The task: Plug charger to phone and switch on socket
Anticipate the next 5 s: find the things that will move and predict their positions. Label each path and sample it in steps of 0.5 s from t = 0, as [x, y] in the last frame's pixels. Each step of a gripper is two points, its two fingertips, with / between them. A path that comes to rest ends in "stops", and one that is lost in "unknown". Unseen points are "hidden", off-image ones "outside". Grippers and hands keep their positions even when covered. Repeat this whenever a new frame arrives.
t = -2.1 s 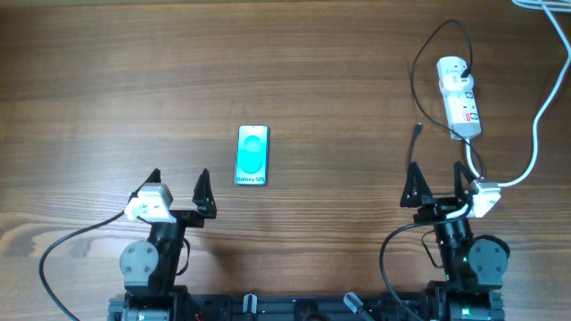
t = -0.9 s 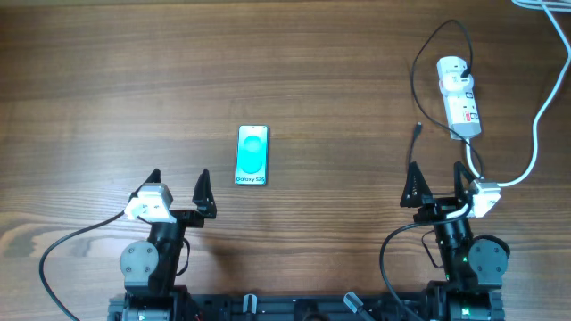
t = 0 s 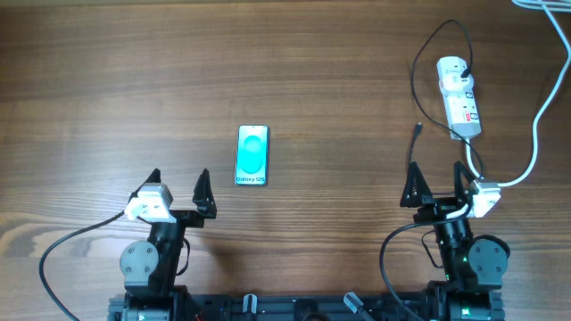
robot's left gripper: [159, 171]/[203, 171] [159, 167]/[205, 169] [150, 137]/[198, 136] [157, 116]/[205, 110] [215, 121]/[261, 121] [234, 149]/[274, 149] [236, 147]/[275, 147] [236, 147]/[276, 147] [235, 150]/[275, 149] [235, 154]/[274, 154] [237, 159]/[271, 159]

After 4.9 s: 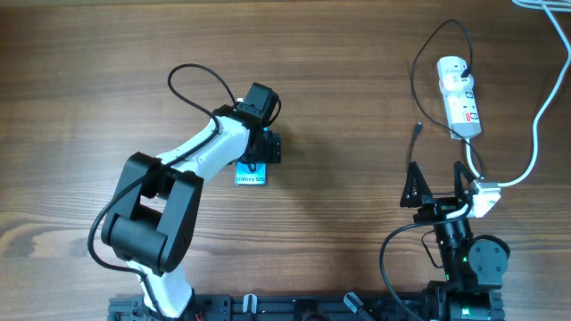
blue-screen smartphone: [252, 155] [252, 156] [252, 159] [252, 145] [256, 149] [278, 153] [301, 156] [312, 150] [317, 138] [310, 132] [310, 128]
robot's left gripper: [237, 157]/[272, 157] [242, 160]/[266, 160] [242, 165]/[265, 165] [241, 147]/[266, 148] [243, 152]/[269, 152] [275, 160]/[300, 153] [297, 165]/[317, 149] [304, 159]/[323, 142] [309, 147]/[327, 131] [303, 141]/[320, 125] [302, 138]/[320, 122]
robot's right gripper: [412, 164]/[455, 163] [413, 164]/[454, 163] [413, 164]/[455, 163] [413, 164]/[454, 163] [413, 164]/[454, 163] [413, 164]/[455, 163] [413, 164]/[455, 163] [384, 176]/[393, 182] [373, 183]/[389, 186] [358, 208]/[383, 199] [301, 170]/[332, 163]

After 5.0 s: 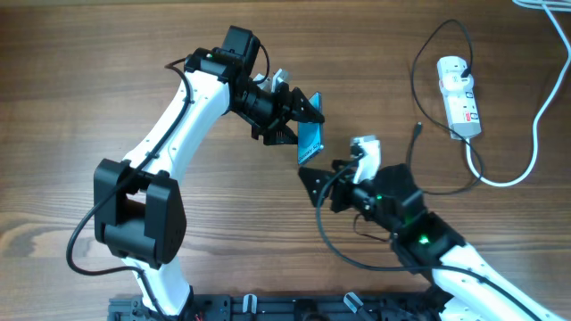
blue-screen smartphone: [310, 128] [306, 125] [303, 122] [303, 123] [303, 125] [301, 127] [299, 129] [295, 132] [288, 135] [282, 132] [283, 130]
robot's left gripper: [302, 138]/[320, 122] [297, 133]/[316, 117] [293, 131]/[312, 116] [293, 131]/[312, 116] [294, 133]/[314, 119] [293, 133]/[313, 119] [291, 134]/[316, 116] [287, 140]/[318, 118] [201, 136]/[228, 105] [244, 119]/[268, 99] [265, 131]/[281, 113]
robot's right gripper: [301, 170]/[332, 163] [296, 146]/[326, 147] [292, 134]/[317, 139] [292, 128]/[304, 131] [297, 131]/[301, 132] [300, 132]/[301, 132] [298, 130]/[299, 131] [307, 134]/[308, 135] [293, 128]/[293, 129] [291, 137]/[291, 138] [291, 137]/[291, 138]

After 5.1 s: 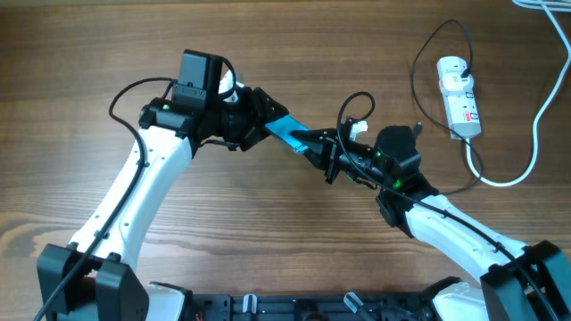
blue-screen smartphone: [284, 129] [286, 128] [288, 125] [266, 126] [243, 127] [255, 123] [277, 116] [281, 115] [281, 117] [276, 111] [256, 81]
black charger cable: [441, 116] [441, 116] [441, 116] [441, 116] [441, 116] [441, 116] [441, 116] [432, 118] [422, 122] [411, 124] [383, 124]
robot's left gripper: [271, 130]/[286, 112] [284, 128]/[292, 111] [290, 127]/[292, 123] [275, 108]/[275, 106] [236, 131]/[237, 130] [281, 116]/[281, 116] [284, 115]/[284, 114] [284, 115]/[284, 114] [284, 116]/[284, 116] [283, 117]/[284, 117] [261, 81]/[261, 80]
robot's right gripper: [292, 136]/[291, 137] [292, 133]/[291, 134] [293, 130]/[293, 132] [294, 122]/[290, 147] [345, 137]/[373, 159] [404, 118]/[429, 141] [416, 130]/[418, 131] [381, 147]/[382, 147] [359, 162]/[373, 162] [360, 159]/[361, 159] [300, 169]/[300, 169]

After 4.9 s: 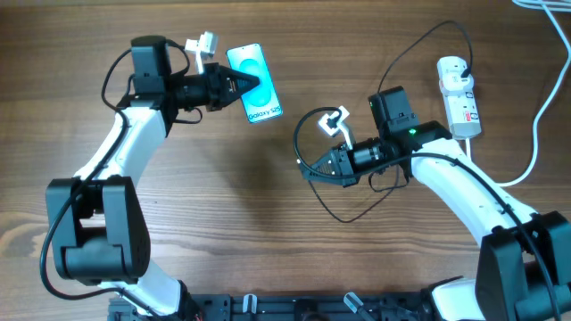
blue-screen smartphone: [254, 83] [265, 71] [257, 70] [255, 70] [255, 70] [255, 70] [255, 70] [257, 70] [260, 74] stops
black charger cable: [386, 127] [368, 114] [366, 110] stops
robot's left gripper: [258, 82]/[259, 82] [269, 72]/[269, 72] [259, 69]/[259, 69] [259, 70]/[259, 69] [259, 70]/[259, 70] [259, 70]/[259, 70] [259, 70]/[259, 70] [261, 70]/[261, 70] [263, 74]/[263, 74] stops
robot's right gripper: [305, 174]/[305, 174] [275, 144]/[275, 144] [276, 134]/[276, 134] [275, 130]/[276, 130] [273, 130]/[273, 130] [271, 129]/[271, 129] [271, 129]/[271, 129] [271, 128]/[271, 128] [271, 132]/[271, 132] [276, 127]/[277, 126] [271, 136]/[271, 136]

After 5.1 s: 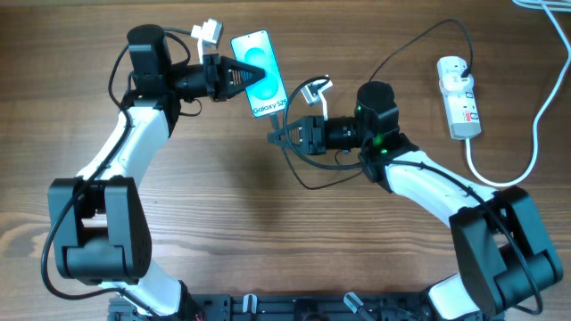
blue-screen smartphone: [260, 73] [261, 82] [264, 94] [265, 115] [284, 138] [302, 146] [309, 147] [299, 141] [285, 143] stops
black charger cable: [368, 109] [368, 113] [369, 116] [372, 124] [379, 134] [384, 139] [387, 139] [385, 135] [377, 135] stops
robot's left gripper: [264, 75]/[264, 75] [266, 87]/[266, 86] [267, 95]/[267, 95] [270, 104]/[270, 104] [290, 150]/[291, 150] [304, 143]/[304, 143] [314, 149]/[314, 149] [302, 143]/[302, 142] [287, 143]/[290, 142] [285, 143]/[293, 140] [281, 142]/[289, 138]
robot's right gripper: [271, 137]/[271, 137] [269, 145]/[269, 145] [269, 152]/[269, 152] [276, 144]/[283, 146] [362, 135]/[382, 139] [370, 161]/[408, 172] stops

